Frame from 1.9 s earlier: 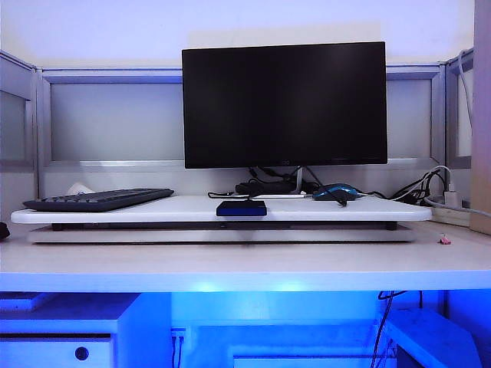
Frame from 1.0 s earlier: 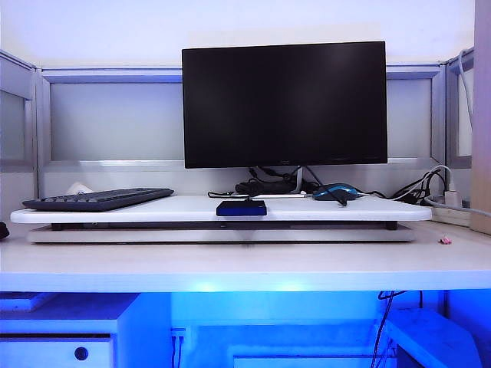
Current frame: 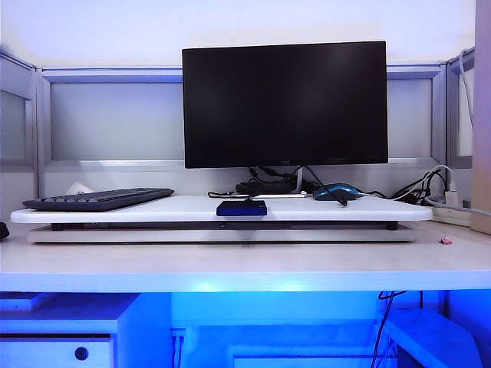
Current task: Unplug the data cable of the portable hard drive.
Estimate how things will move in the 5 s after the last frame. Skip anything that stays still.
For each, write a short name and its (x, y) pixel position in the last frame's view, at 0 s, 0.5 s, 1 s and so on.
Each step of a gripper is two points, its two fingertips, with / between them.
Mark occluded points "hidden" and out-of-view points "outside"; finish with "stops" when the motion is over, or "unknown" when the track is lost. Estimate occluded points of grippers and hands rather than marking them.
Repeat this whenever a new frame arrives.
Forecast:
black portable hard drive: (242, 208) (242, 208) (242, 208) (242, 208) (242, 208) (242, 208) (247, 207) (251, 206) (252, 205) (269, 165) (283, 117)
black data cable: (301, 178) (301, 178) (301, 178) (301, 178) (301, 178) (301, 178) (301, 178) (301, 178) (301, 178) (329, 167) (344, 150)
robot's left gripper: (7, 41)/outside (81, 132)/(88, 62) (136, 183)/(146, 125) (166, 210)/(177, 156) (195, 219)/(206, 168) (195, 230)/(207, 179) (224, 217)/(233, 168) (238, 228)/(247, 179) (250, 217)/(255, 188) (266, 185)/(266, 179) (281, 120)/(280, 114)
robot's right gripper: outside outside/(477, 22) (381, 31)/(428, 55) (353, 45)/(395, 68) (340, 57)/(381, 79) (335, 60)/(376, 80) (334, 68)/(374, 89) (334, 69)/(375, 88) (334, 73)/(375, 92) (322, 65)/(360, 87) (310, 68)/(343, 94)

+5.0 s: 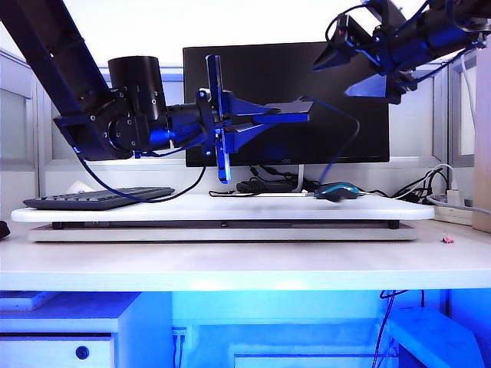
black portable hard drive: (283, 113) (290, 103) (303, 97) (300, 97) (324, 110) (288, 146) (225, 168) (197, 183) (189, 191) (187, 189) (171, 201)
black data cable: (341, 147) (353, 140) (366, 136) (361, 133) (347, 128) (358, 153) (369, 173) (391, 192) (399, 199) stops
robot's left gripper: (281, 118)/(281, 111) (289, 113)/(289, 106) (299, 101)/(299, 94) (297, 100)/(297, 93) (307, 112)/(307, 105) (280, 153)/(281, 147) (222, 167)/(223, 162) (192, 182)/(196, 157) (190, 190)/(194, 144) (186, 172)/(182, 127) (205, 110)/(200, 59)
robot's right gripper: (310, 66)/(342, 93) (305, 69)/(334, 96) (303, 73)/(325, 97) (313, 78)/(315, 81) (314, 85)/(316, 86) (333, 108)/(334, 110) (335, 122)/(337, 124) (332, 128)/(359, 144) (329, 128)/(358, 148) (325, 108)/(352, 131) (318, 105)/(343, 131)

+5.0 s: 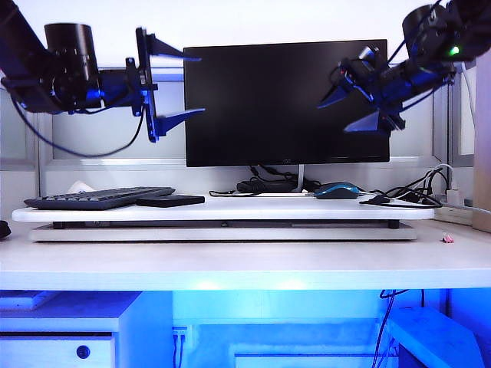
robot's left gripper: (206, 108)/(202, 57) (185, 65)/(193, 29) (124, 59)/(150, 43) (82, 2)/outside outside outside outside outside outside outside outside
robot's right gripper: (317, 104)/(342, 130) (328, 59)/(359, 77) (339, 20)/(373, 37) outside outside outside outside outside outside outside outside

